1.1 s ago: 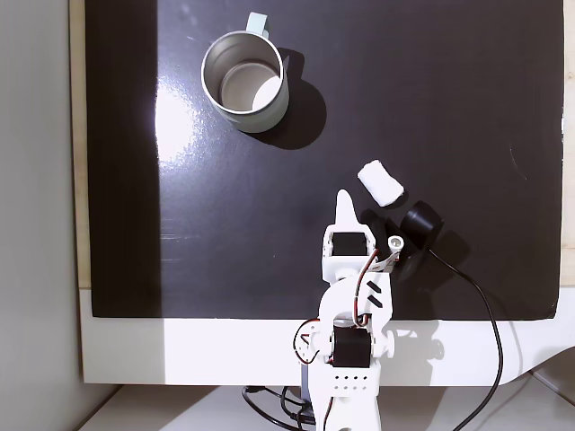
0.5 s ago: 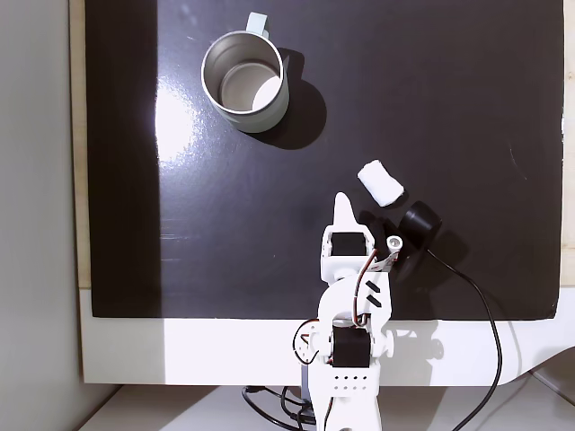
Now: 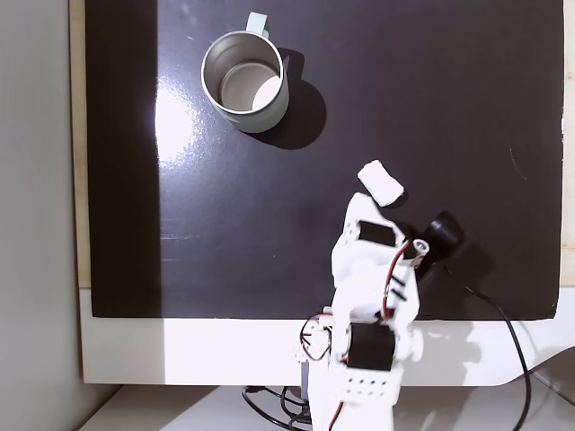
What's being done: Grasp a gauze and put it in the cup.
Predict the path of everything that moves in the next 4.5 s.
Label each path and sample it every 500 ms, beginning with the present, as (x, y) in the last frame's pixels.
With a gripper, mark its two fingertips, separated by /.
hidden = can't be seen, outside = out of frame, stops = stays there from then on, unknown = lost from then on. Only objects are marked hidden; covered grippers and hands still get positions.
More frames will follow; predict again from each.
gripper: (360, 197)/(361, 196) (370, 202)/(388, 174) (376, 200)/(399, 167) (379, 198)/(399, 168) (381, 193)/(385, 187) (380, 176)/(383, 169) (313, 127)/(316, 118) (267, 85)/(269, 77) (261, 71)/(263, 63) (237, 77)/(238, 66)

